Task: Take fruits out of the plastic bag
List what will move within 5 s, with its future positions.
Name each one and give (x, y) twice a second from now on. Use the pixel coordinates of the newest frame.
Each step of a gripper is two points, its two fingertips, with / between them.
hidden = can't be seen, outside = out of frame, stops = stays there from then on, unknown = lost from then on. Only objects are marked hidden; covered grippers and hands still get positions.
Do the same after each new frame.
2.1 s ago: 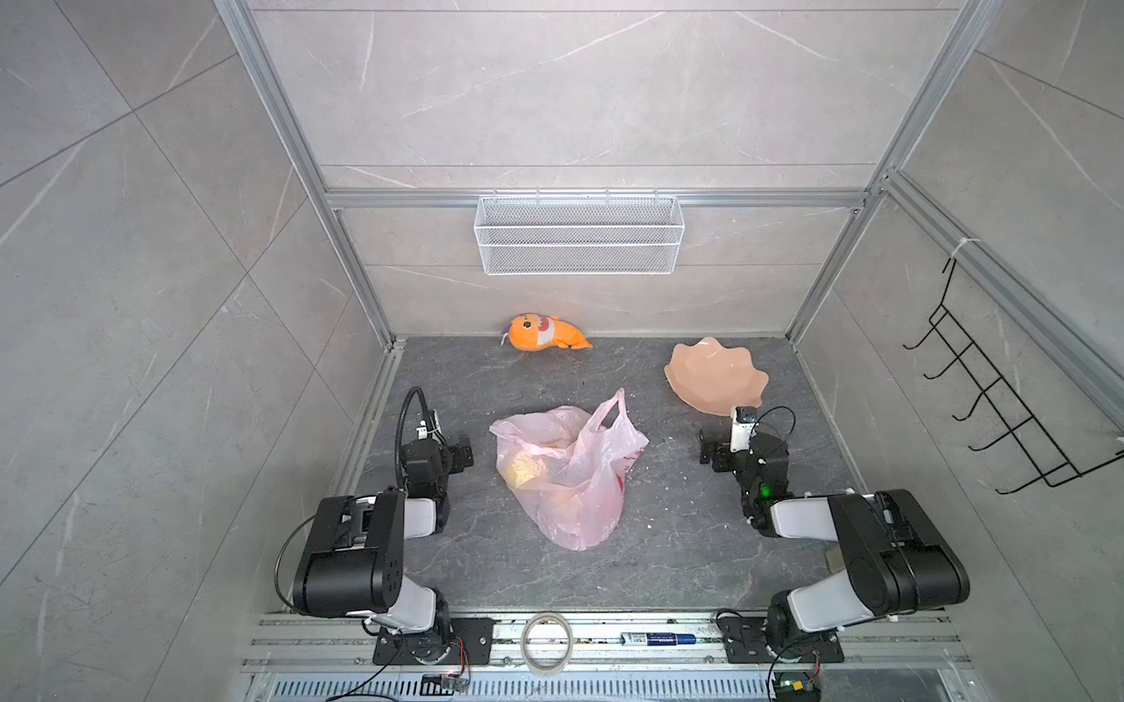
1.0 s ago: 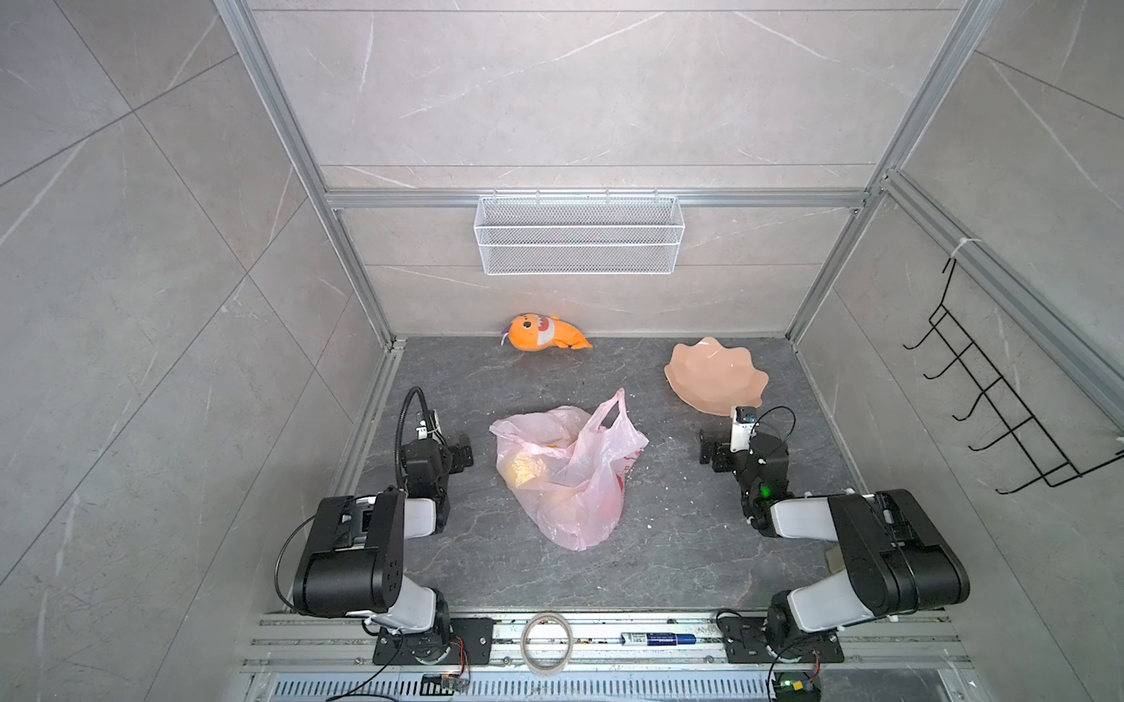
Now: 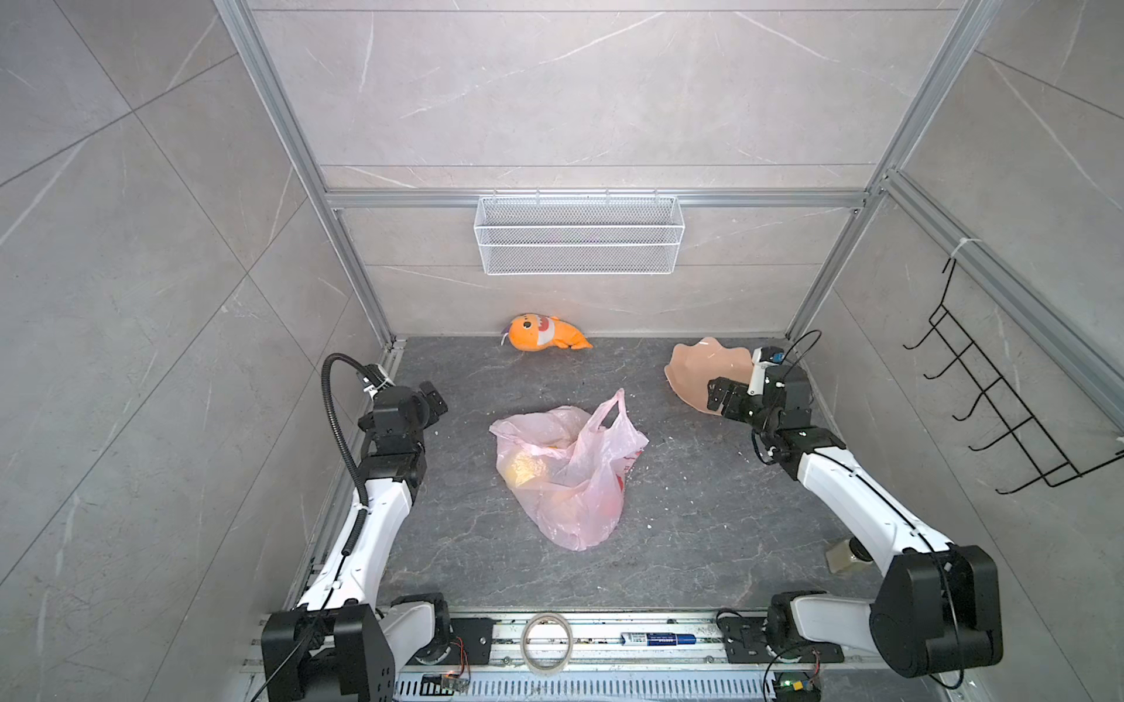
peach scalloped bowl: (717, 377) (717, 377) (717, 377) (717, 377) (716, 377) (713, 375) (709, 388) (711, 421) (715, 462) stops
robot's left gripper: (387, 409)/(429, 386) (455, 400)/(500, 385) (529, 389)/(581, 388) (529, 383)/(581, 382) (527, 381)/(579, 382) (531, 383)/(582, 384) (528, 389)/(578, 390) (514, 395)/(566, 395) (509, 409)/(561, 409) (498, 407)/(552, 410) (498, 427)/(549, 435)
robot's right gripper: (709, 384)/(749, 394) (719, 398)/(752, 414) (743, 416)/(759, 430) (742, 400)/(754, 415) (736, 405)/(746, 417) (737, 406)/(741, 410) (739, 404)/(740, 405) (747, 462)/(748, 463) (748, 497)/(749, 498) (749, 502)/(763, 517) (765, 474)/(784, 489)

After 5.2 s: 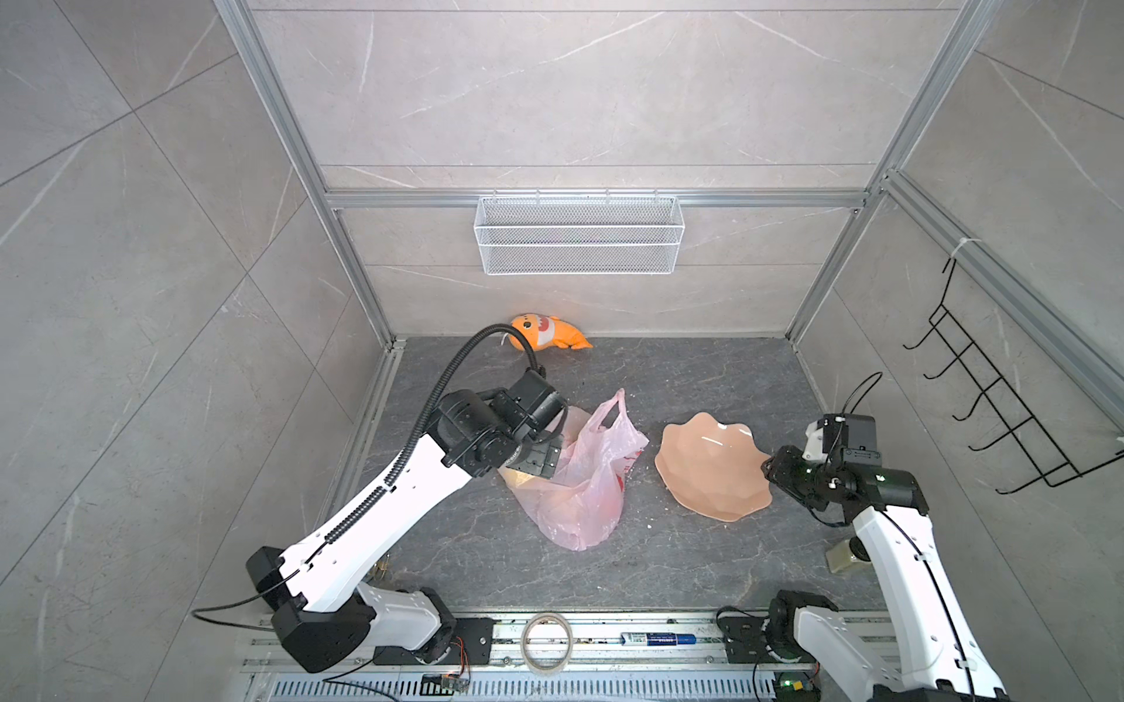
pink plastic bag: (569, 470) (569, 470) (568, 468) (567, 467) (565, 467) (560, 465) (540, 450) (539, 441) (544, 436) stops
round beige fruit: hidden hidden hidden hidden hidden hidden (562, 493) (565, 481) (569, 473) (573, 464) (576, 459)
red fruit: hidden hidden hidden hidden hidden hidden (592, 477) (590, 462) (590, 451) (590, 440) (590, 436)
yellow banana: hidden hidden (562, 441) (562, 441) (562, 441) (560, 441) (520, 437) hidden hidden hidden (511, 441)
robot's left gripper: (498, 440)/(548, 454) (508, 442)/(544, 465) (522, 420)/(523, 420) (507, 389)/(508, 389) (503, 390)/(503, 390) (489, 395)/(490, 395) (451, 408)/(452, 408) (448, 451)/(448, 451) (468, 457)/(469, 456) (480, 461)/(488, 454) (467, 418)/(513, 404)
robot's right gripper: (762, 466)/(781, 480) (743, 456)/(761, 467) (703, 434)/(720, 439) (621, 460)/(650, 459) (587, 478)/(625, 477) (598, 454)/(605, 454) (579, 422)/(581, 422) (586, 406)/(587, 406) (578, 381)/(579, 381) (566, 379)/(571, 376) (585, 391)/(600, 386)

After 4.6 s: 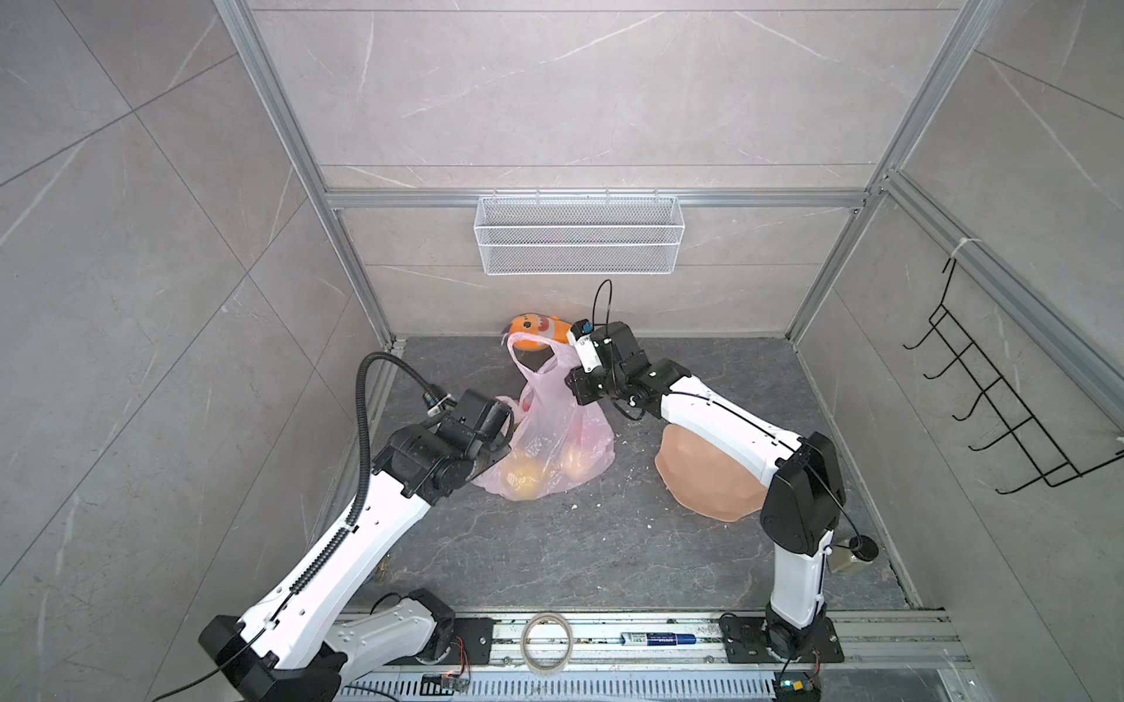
round yellow fruit: (522, 474) (523, 476) (523, 476) (523, 476) (523, 476) (523, 476) (525, 476) (529, 476) (544, 472) hidden (550, 467)
round beige fruit: (574, 462) (576, 458) (576, 458) (576, 458) (576, 458) (576, 458) hidden hidden hidden (573, 435) (575, 439)
red fruit: (590, 437) (590, 435) (590, 435) hidden hidden hidden hidden hidden hidden (557, 412) (555, 418)
yellow banana: hidden (511, 441) hidden (511, 439) hidden hidden (513, 442) (512, 441) (515, 452) (537, 458) (543, 457)
robot's left gripper: (474, 454)/(493, 440) (472, 415)/(518, 406) (505, 421)/(521, 420) (495, 419)/(496, 419) (476, 434)/(477, 434) (481, 432)/(481, 432) (481, 439)/(482, 439) (480, 436)/(481, 435) (479, 448)/(480, 448) (491, 449)/(492, 448) (501, 490)/(501, 490)
robot's right gripper: (565, 382)/(575, 378) (594, 388)/(610, 383) (601, 404)/(617, 399) (577, 421)/(606, 416) (530, 413)/(562, 410) (516, 392)/(552, 397) (554, 406)/(567, 408) (578, 416)/(582, 416) (556, 376)/(560, 375) (584, 418)/(586, 417) (617, 444)/(620, 444)

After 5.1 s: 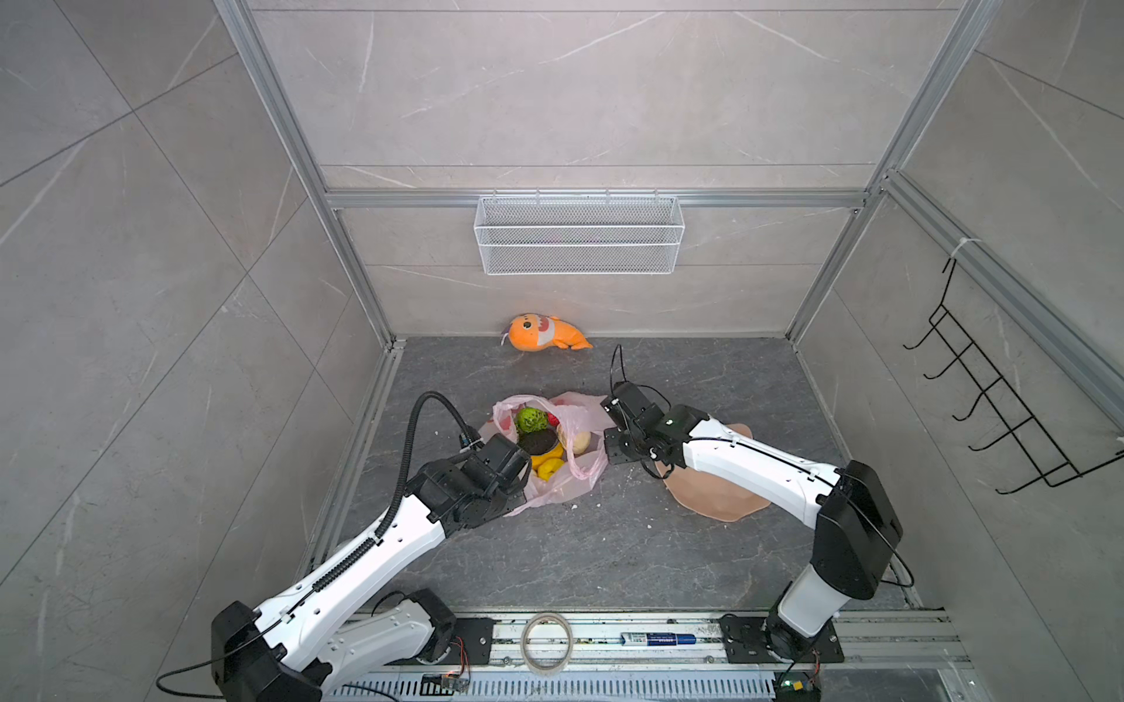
robot's left gripper: (504, 498)/(505, 498) (500, 522)/(502, 522) (511, 518)/(512, 517) (513, 516)/(514, 515) (516, 515)/(516, 514) (514, 520)/(515, 519) (507, 528)/(508, 527) stops
robot's right gripper: (616, 445)/(620, 444) (608, 446)/(626, 442) (582, 423)/(587, 420) (533, 462)/(534, 462) (573, 481)/(574, 481) (579, 485)/(589, 481) (548, 456)/(574, 450) (545, 469)/(573, 462) (544, 474)/(574, 469) (545, 479)/(571, 474) (546, 472)/(563, 468)

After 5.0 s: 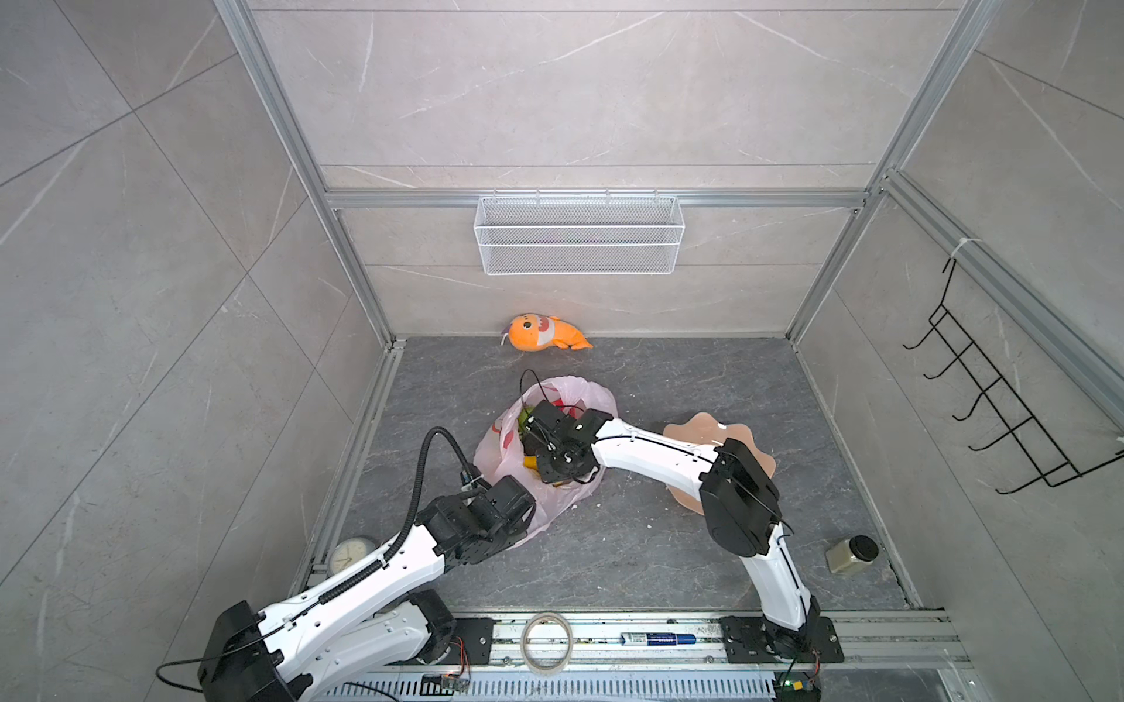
round yellow fruit: (557, 470) (550, 444) (581, 428) (642, 432) (696, 441) (705, 450) (701, 461) (701, 463) (701, 463) (702, 463) hidden
robot's left gripper: (504, 531)/(505, 531) (507, 521)/(508, 520) (513, 491)/(514, 490) stops
robot's right gripper: (546, 472)/(563, 469) (543, 449)/(560, 445) (580, 434)/(598, 429) (651, 409)/(670, 407) (690, 441)/(708, 443) (698, 446)/(715, 449) (692, 457)/(709, 461) (691, 462)/(712, 466) (690, 461)/(720, 467) (669, 430)/(693, 429) (562, 467)/(575, 460)

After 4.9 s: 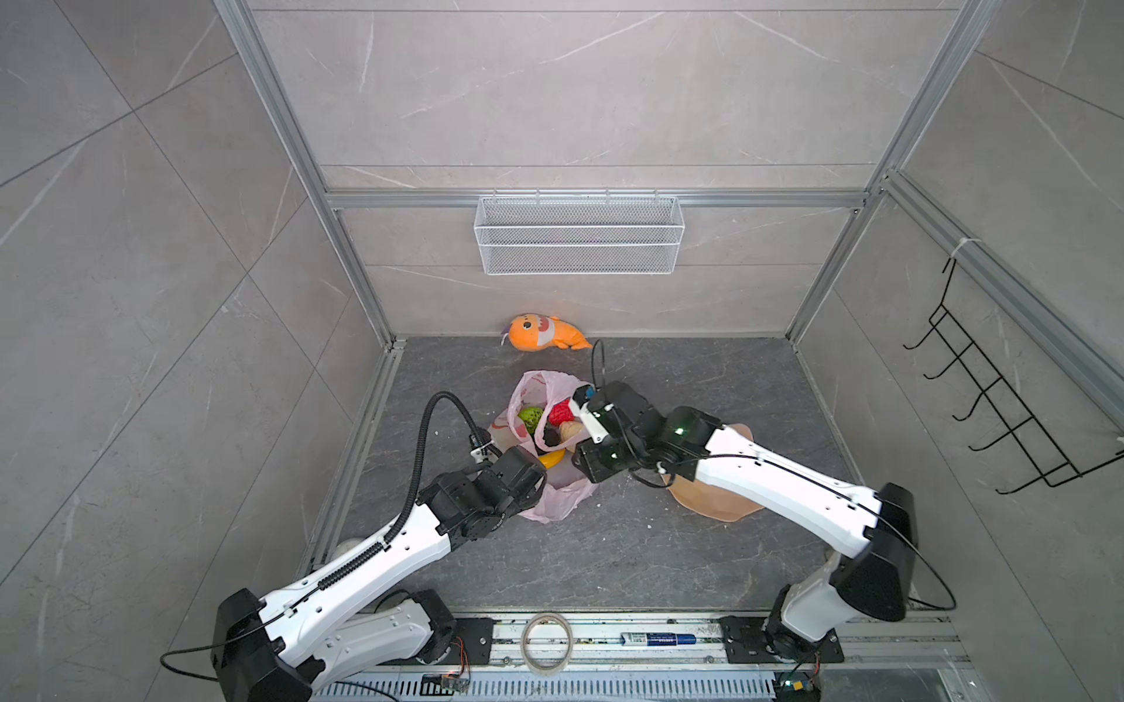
round beige fruit: (574, 437) hidden hidden (581, 439) (581, 439) (581, 439) (579, 422) (574, 418) (578, 409) (643, 395) (713, 437)
robot's right gripper: (573, 462)/(587, 455) (546, 458)/(564, 449) (552, 431)/(581, 418) (560, 438)/(589, 424) (564, 442)/(591, 429) (567, 441)/(588, 431) (567, 440)/(589, 431) (563, 431)/(585, 422) (572, 414)/(594, 405) (636, 399)/(661, 394) (702, 434)/(728, 436)

